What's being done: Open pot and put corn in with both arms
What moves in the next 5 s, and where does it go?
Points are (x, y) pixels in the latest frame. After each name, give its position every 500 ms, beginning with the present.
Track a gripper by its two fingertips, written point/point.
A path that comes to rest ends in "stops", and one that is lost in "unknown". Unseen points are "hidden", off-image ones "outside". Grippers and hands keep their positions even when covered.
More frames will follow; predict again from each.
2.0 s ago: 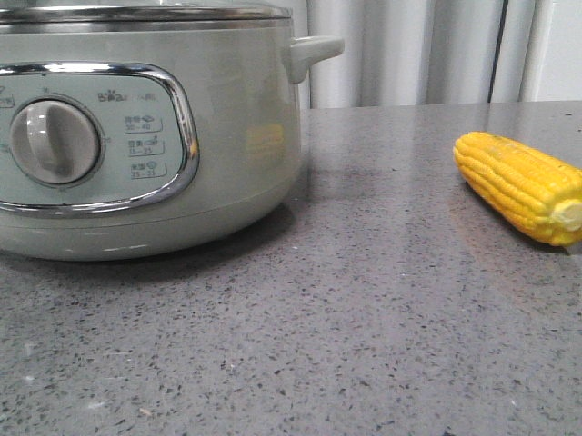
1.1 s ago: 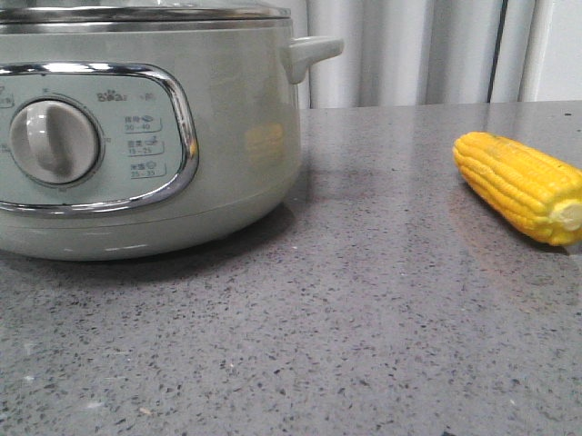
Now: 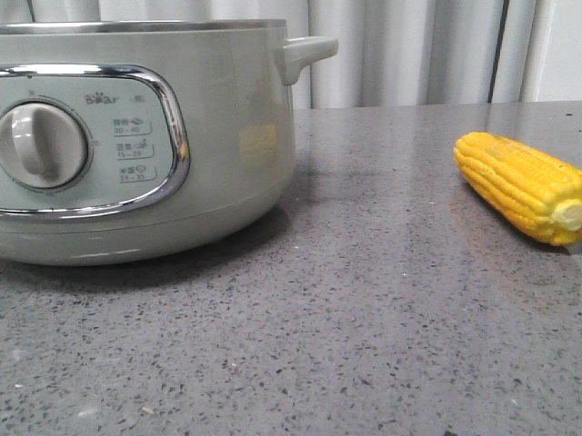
yellow corn cob: (525, 188) (525, 188) (525, 188) (525, 188) (525, 188) (525, 188) (525, 188) (500, 165) hidden hidden (144, 15)
right black gripper: outside outside outside outside outside outside (470, 154)/(558, 162) (473, 179)/(550, 174) outside outside (89, 27)/(177, 29)

